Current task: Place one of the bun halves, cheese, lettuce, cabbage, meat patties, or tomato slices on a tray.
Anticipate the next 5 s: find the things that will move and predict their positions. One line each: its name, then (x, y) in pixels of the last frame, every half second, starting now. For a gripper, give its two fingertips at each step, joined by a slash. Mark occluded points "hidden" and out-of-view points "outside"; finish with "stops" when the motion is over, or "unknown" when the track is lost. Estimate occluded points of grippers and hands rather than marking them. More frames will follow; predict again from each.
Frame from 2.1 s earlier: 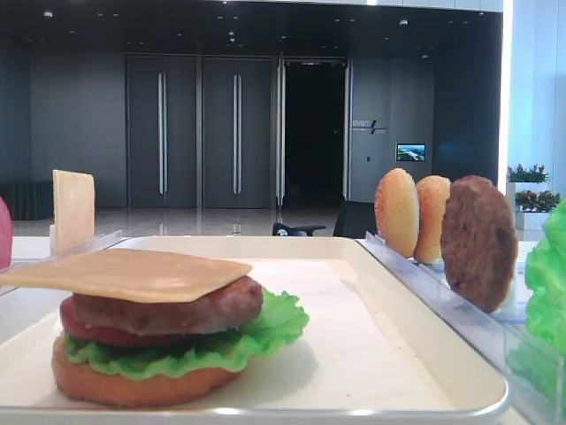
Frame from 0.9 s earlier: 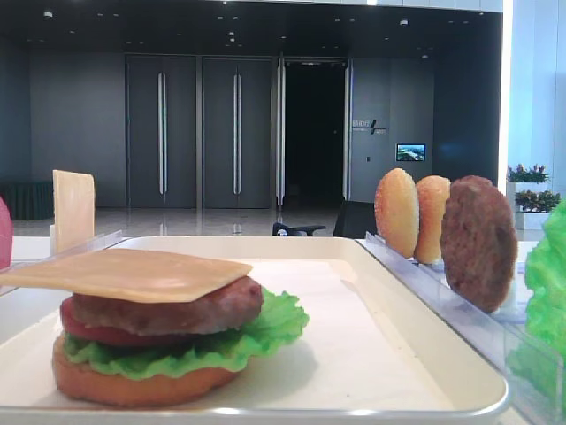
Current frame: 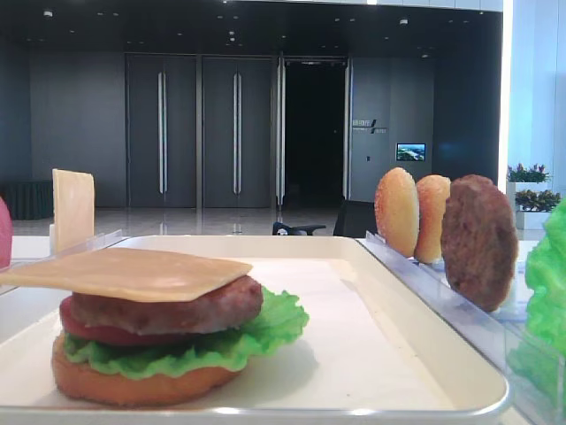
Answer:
robot's right gripper: outside outside (505, 103)/(558, 110) (406, 92)/(455, 103) (356, 97)/(404, 109) (350, 134)/(397, 144) (352, 159)/(398, 167) (361, 161)/(406, 167) (365, 179)/(410, 184) (360, 194)/(404, 200) (378, 203)/(399, 205)

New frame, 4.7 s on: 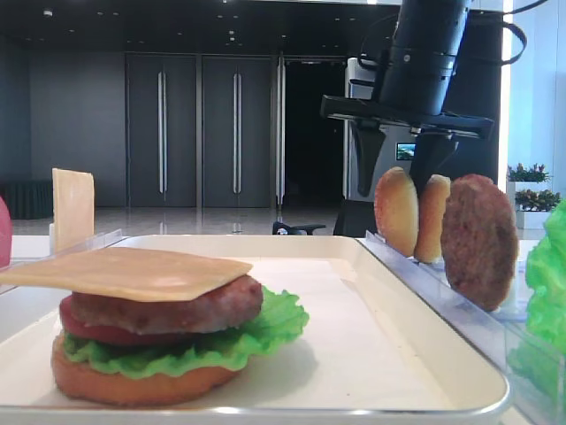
sesame top bun half: (396, 213) (395, 213) (379, 156) (340, 67) (270, 37) (199, 48) (131, 109) (87, 153) (82, 190) (77, 207) (83, 213)
robot's right gripper: (365, 201)/(403, 205) (378, 203)/(399, 206) (359, 140)/(381, 147) (325, 28)/(348, 45) outside/(315, 2) outside/(236, 26) (137, 56)/(162, 105) (104, 90)/(127, 138) (103, 131)/(126, 177) (103, 131)/(127, 177) (96, 113)/(139, 196)

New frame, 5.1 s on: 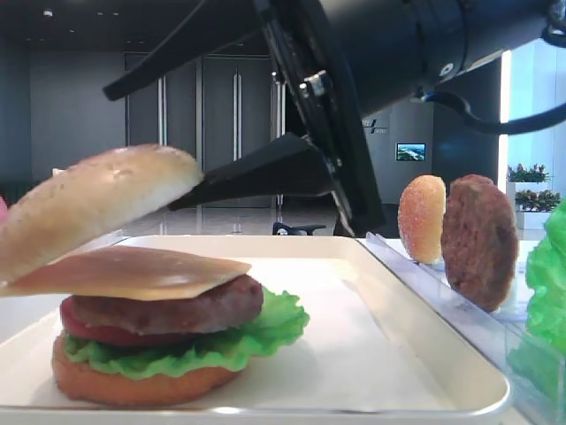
sesame top bun half: (89, 212) (103, 242) stops
robot's right gripper: (112, 111)/(157, 193) (198, 134)/(245, 198) (277, 51)/(323, 101) (553, 23)/outside outside outside outside outside outside stops

